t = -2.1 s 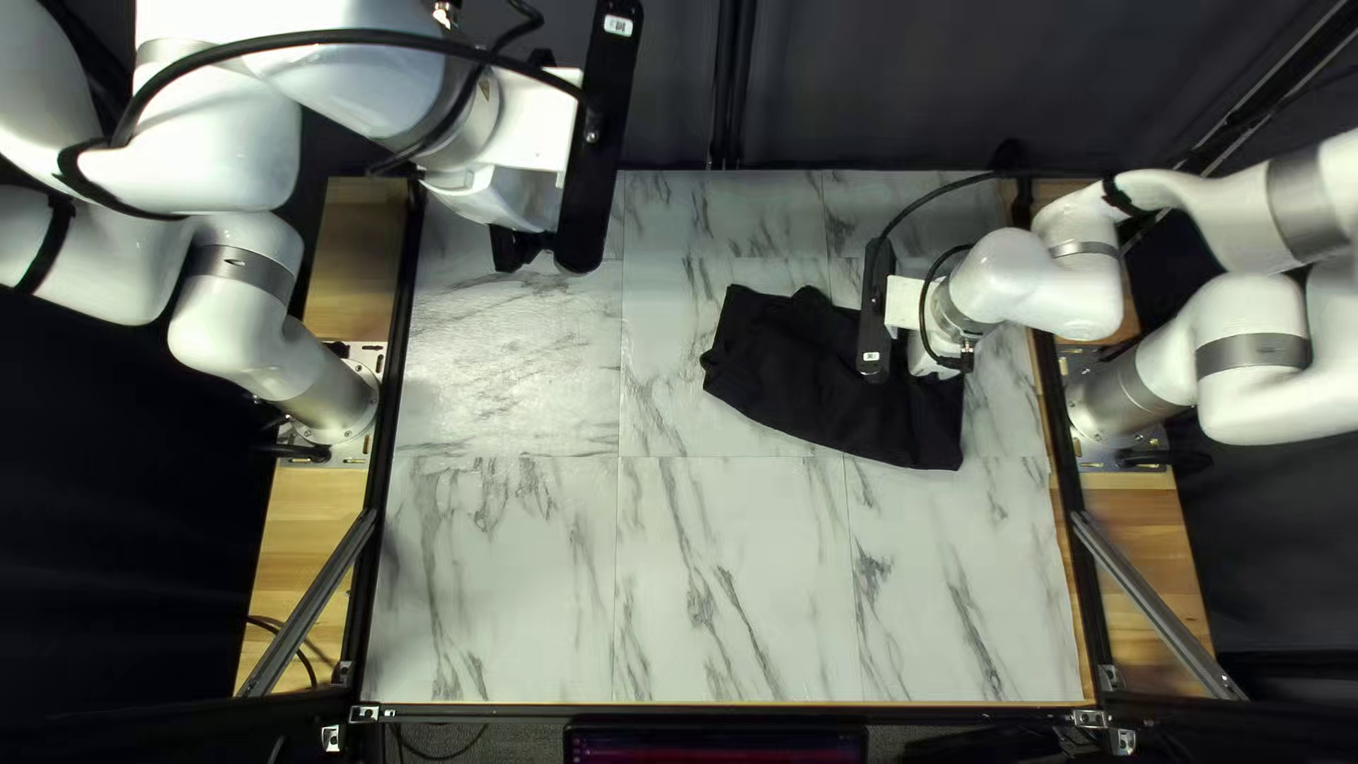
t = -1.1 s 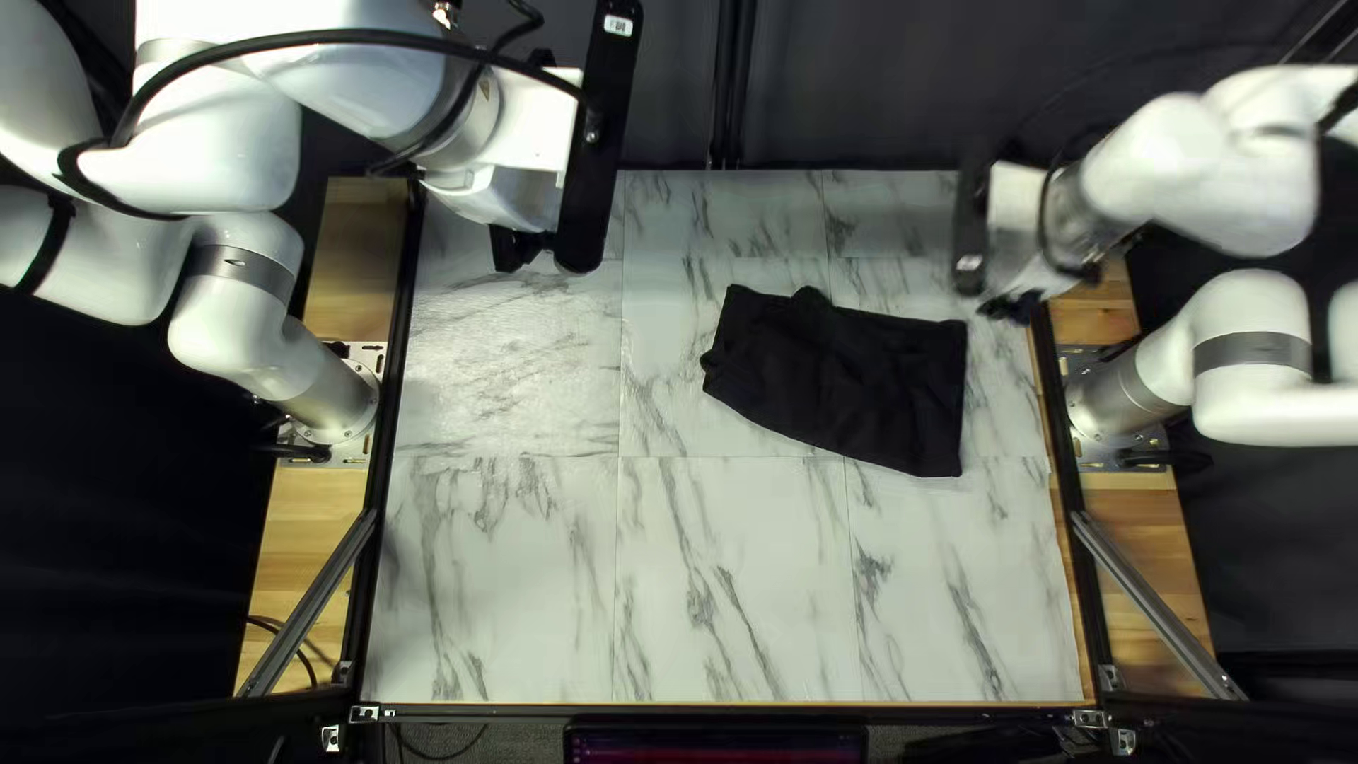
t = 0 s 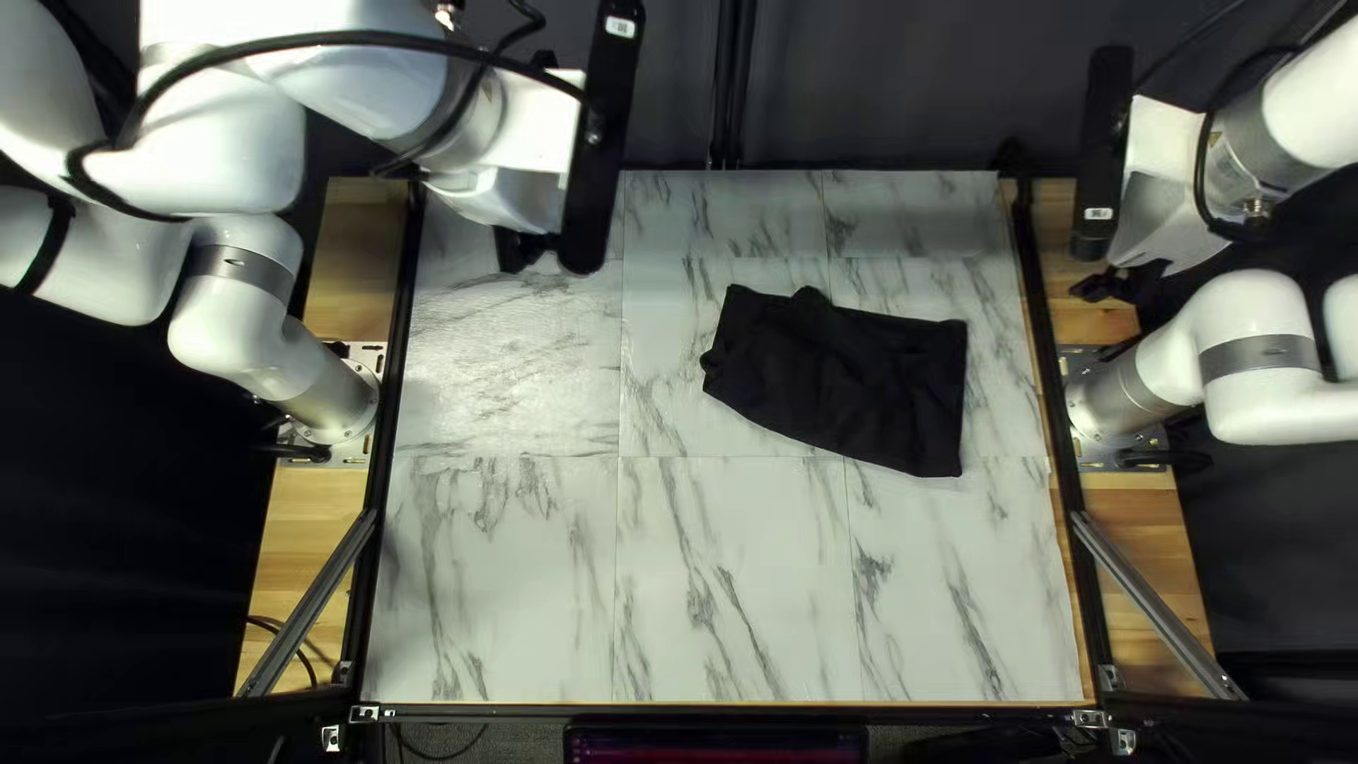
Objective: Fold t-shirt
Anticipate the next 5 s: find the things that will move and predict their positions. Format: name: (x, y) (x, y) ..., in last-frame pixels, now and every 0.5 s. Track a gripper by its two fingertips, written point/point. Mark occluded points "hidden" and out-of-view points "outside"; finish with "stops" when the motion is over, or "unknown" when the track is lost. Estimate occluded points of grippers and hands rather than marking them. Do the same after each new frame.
left gripper: (509, 270)/(526, 255) (681, 312)/(700, 295) (732, 314)/(749, 293) (764, 304)/(781, 285) (775, 316)/(795, 296) (786, 316)/(807, 297) (791, 320)/(799, 313) (788, 324)/(794, 320) (768, 325)/(773, 321) (740, 309)/(745, 305) (734, 306)/(738, 302)

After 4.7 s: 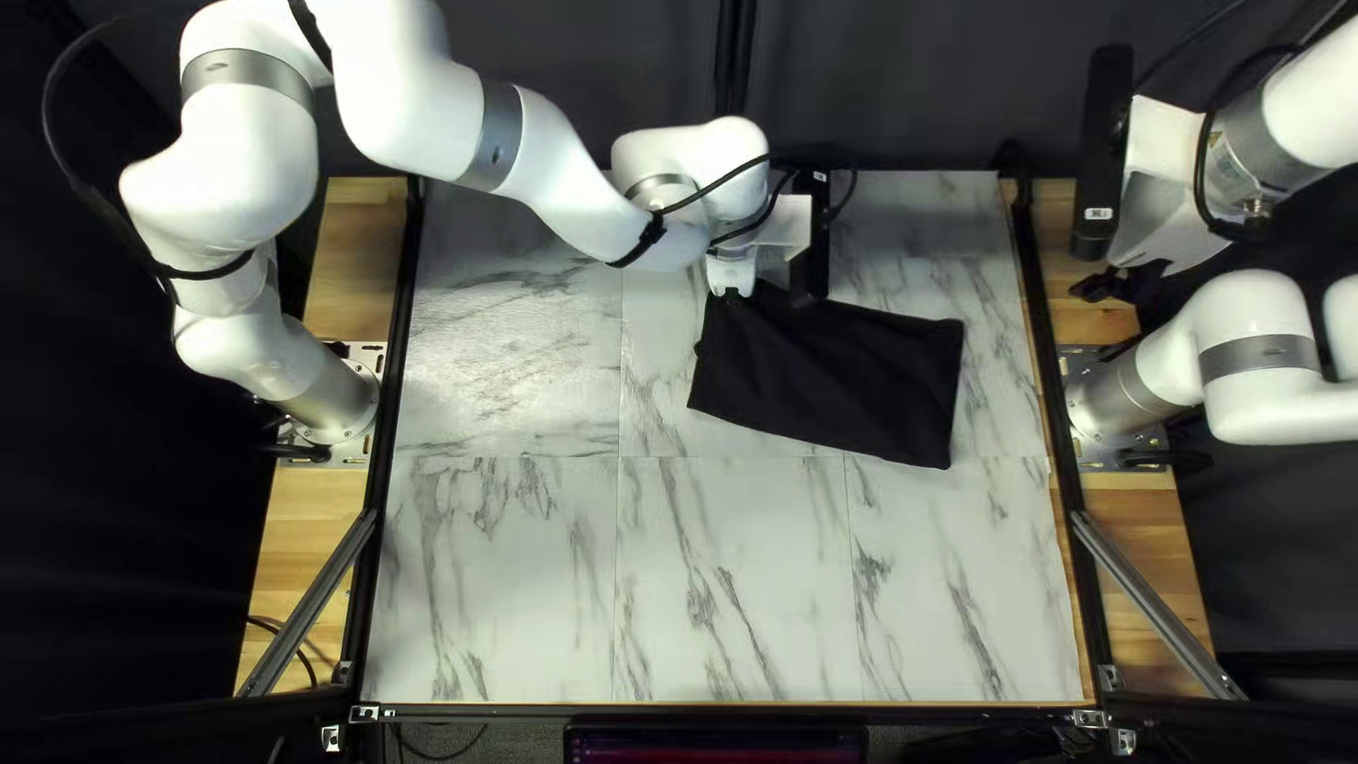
left gripper: (730, 303)/(734, 299) (736, 308)/(740, 303) (736, 312)/(740, 302) (735, 317)/(738, 296) (725, 332)/(728, 306) (685, 347)/(691, 323) (588, 288)/(601, 269) (547, 276)/(562, 257) stops
right gripper: (1082, 299)/(1069, 289) (1082, 299)/(1069, 289) (1082, 299)/(1069, 289) (1082, 299)/(1069, 289) (1082, 299)/(1069, 289) (1082, 299)/(1069, 289) (1082, 299)/(1069, 289) (1071, 304)/(1060, 293) (1018, 329)/(1011, 315) (964, 354)/(963, 337) (943, 371)/(943, 352)

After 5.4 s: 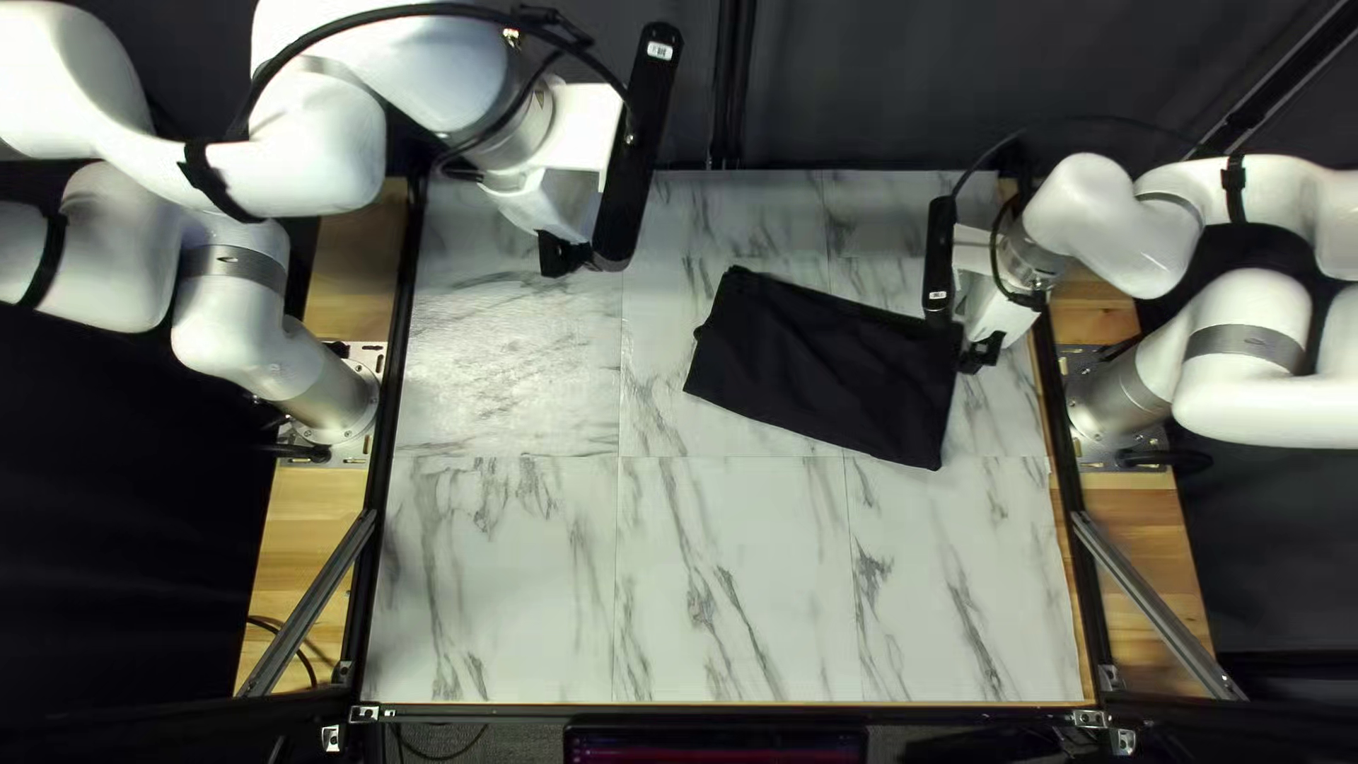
right gripper: (963, 374)/(961, 354) (961, 383)/(957, 364) (969, 372)/(965, 358) (977, 358)/(975, 351) (968, 357)/(967, 350) (956, 357)/(956, 350) (943, 360)/(942, 352) (926, 371)/(924, 358) (905, 383)/(899, 367) (896, 394)/(890, 377) (902, 403)/(895, 386)

